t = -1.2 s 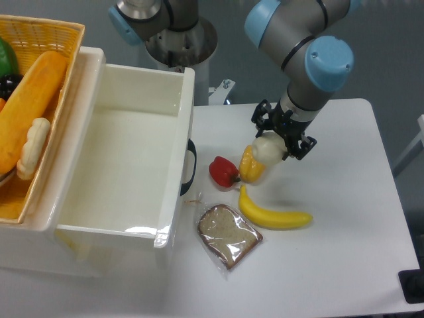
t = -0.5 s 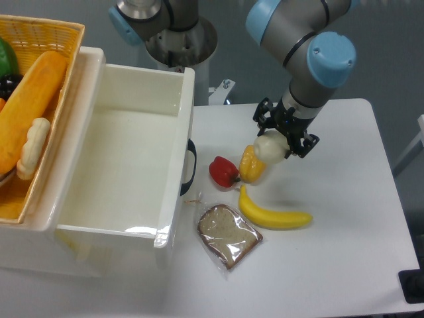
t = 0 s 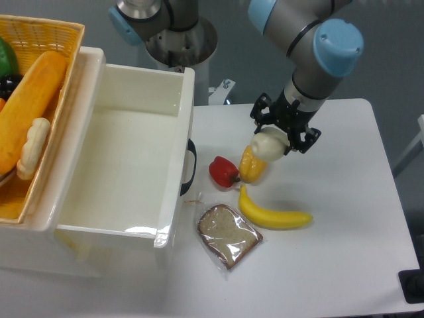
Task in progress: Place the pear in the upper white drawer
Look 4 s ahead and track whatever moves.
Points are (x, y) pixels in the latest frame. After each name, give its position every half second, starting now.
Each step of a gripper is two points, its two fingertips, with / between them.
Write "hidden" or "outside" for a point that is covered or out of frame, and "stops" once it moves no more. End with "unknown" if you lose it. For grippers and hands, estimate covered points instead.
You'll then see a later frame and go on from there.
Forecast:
pale white pear: (270, 144) (258, 128) (239, 113) (213, 100) (176, 97) (148, 100) (138, 103) (136, 109) (144, 138)
gripper: (275, 149)/(265, 142) (264, 131)/(253, 125) (247, 114)/(234, 109) (226, 99)/(212, 94) (179, 98)/(164, 93) (155, 101)/(141, 96) (140, 105)/(125, 99) (151, 110)/(122, 99) (159, 106)/(115, 89)

